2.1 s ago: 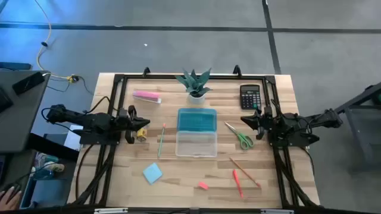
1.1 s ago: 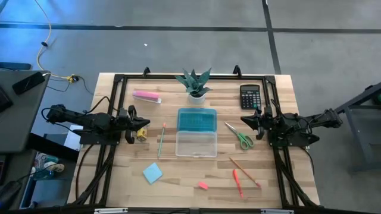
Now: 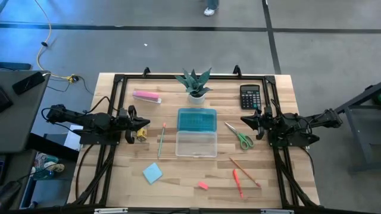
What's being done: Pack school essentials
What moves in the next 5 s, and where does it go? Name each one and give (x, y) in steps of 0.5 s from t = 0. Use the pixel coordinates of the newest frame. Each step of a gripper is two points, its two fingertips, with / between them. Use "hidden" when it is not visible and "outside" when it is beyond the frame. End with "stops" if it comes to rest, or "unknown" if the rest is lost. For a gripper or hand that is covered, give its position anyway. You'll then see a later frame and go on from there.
robot's right gripper: (240, 118)/(240, 118) (240, 118)/(240, 118) (240, 118)/(240, 118) (241, 117)/(241, 117) (246, 118)/(246, 118) (250, 135)/(250, 135) (256, 151)/(256, 151) (260, 165)/(263, 162) (257, 181)/(262, 176) (257, 187)/(261, 184) (259, 185)/(261, 184)

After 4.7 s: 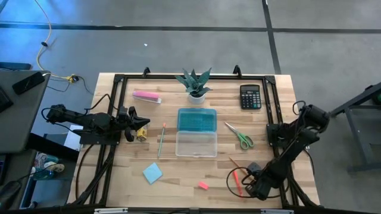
orange pencil: (245, 172) (246, 171) (230, 162) (209, 130) (197, 131) (196, 136) (196, 136) (195, 137) (195, 142) (197, 146) (198, 147)
robot's left gripper: (150, 121)/(150, 121) (150, 121)/(150, 121) (150, 121)/(150, 121) (149, 118)/(149, 119) (147, 111)/(147, 114) (141, 101)/(141, 105) (150, 111)/(151, 114) (152, 113)/(154, 117) (158, 120)/(161, 123) (162, 125)/(166, 128) (162, 125)/(166, 128)
robot's right gripper: (257, 188)/(261, 184) (260, 185)/(260, 184) (239, 177)/(239, 177) (213, 138)/(213, 138) (208, 144)/(208, 144) (207, 150)/(207, 150) (210, 147)/(210, 146) (208, 143)/(208, 143) (212, 148)/(212, 148) (211, 151)/(213, 148) (211, 144)/(213, 141)

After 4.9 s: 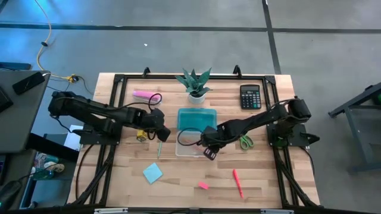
green pencil: (161, 141) (161, 141) (160, 140) (158, 139) (160, 137) (167, 134) (177, 130) (191, 127) (206, 124) (215, 122) (217, 122)
robot's left gripper: (162, 127)/(166, 129) (162, 124)/(166, 126) (163, 125)/(167, 127) (164, 125)/(166, 126) (169, 128)/(169, 128) (173, 119)/(174, 120) (197, 114)/(197, 114) (217, 105)/(217, 105) (219, 100)/(219, 101) (219, 100)/(219, 100) (219, 101)/(219, 105)
robot's right gripper: (211, 146)/(213, 143) (210, 138)/(212, 135) (210, 138)/(213, 135) (211, 138)/(213, 135) (215, 138)/(217, 135) (218, 133)/(220, 130) (223, 125)/(225, 122) (225, 119)/(227, 116) (216, 117)/(218, 111) (212, 117)/(213, 115) (214, 117)/(214, 117)

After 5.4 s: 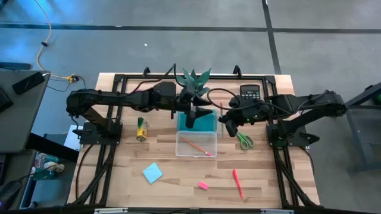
green pencil: (222, 120) (210, 129) (203, 134) (198, 139) (197, 142) stops
robot's left gripper: (210, 104)/(211, 111) (181, 110)/(183, 117) (162, 108)/(166, 116) stops
robot's right gripper: (220, 120)/(220, 119) (211, 127)/(211, 127) (196, 136)/(196, 135) (195, 139)/(195, 139) (198, 144)/(198, 143) (199, 147)/(201, 143) (212, 132)/(213, 128) (232, 143)/(234, 141) (236, 161)/(239, 159) (234, 173)/(240, 170) (234, 175)/(239, 173)

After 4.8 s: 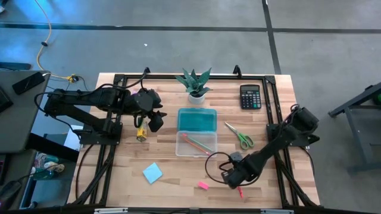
red pen: (238, 184) (239, 183) (234, 184) (219, 167) (204, 150) (198, 146) (198, 149) (198, 152) stops
robot's left gripper: (163, 107)/(166, 114) (163, 107)/(166, 114) (163, 109)/(166, 116) (162, 102)/(166, 109) (163, 103)/(166, 110) (163, 109)/(166, 116) (155, 123)/(158, 130) (141, 124)/(147, 129) (135, 124)/(142, 127) stops
robot's right gripper: (233, 175)/(240, 173) (235, 176)/(238, 175) (226, 177)/(228, 177) (210, 161)/(210, 160) (191, 140)/(192, 139) (193, 144)/(194, 141) (196, 138)/(199, 132) (198, 126)/(201, 121) stops

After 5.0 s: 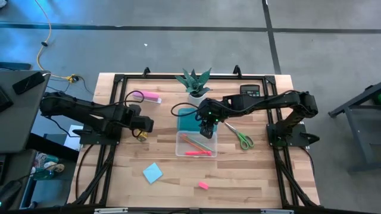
yellow crayon box: (142, 130) (142, 130) (143, 130) (151, 133) (170, 138) (187, 141) (193, 142) (192, 144) (192, 142) stops
robot's left gripper: (136, 124)/(144, 125) (138, 125)/(145, 126) (142, 128)/(146, 129) (152, 130)/(153, 131) (174, 132)/(174, 133) (189, 141)/(189, 142) (193, 141)/(193, 142) (192, 141)/(193, 144) (194, 137)/(195, 142) (195, 126)/(195, 130) (187, 126)/(186, 130)
robot's right gripper: (200, 126)/(202, 120) (200, 125)/(202, 119) (201, 125)/(203, 119) (204, 125)/(207, 120) (212, 111)/(217, 107) (219, 102)/(224, 100) (220, 103)/(225, 100) (220, 103)/(225, 100) (220, 103)/(225, 100) (223, 105)/(228, 101) (233, 118)/(237, 114)

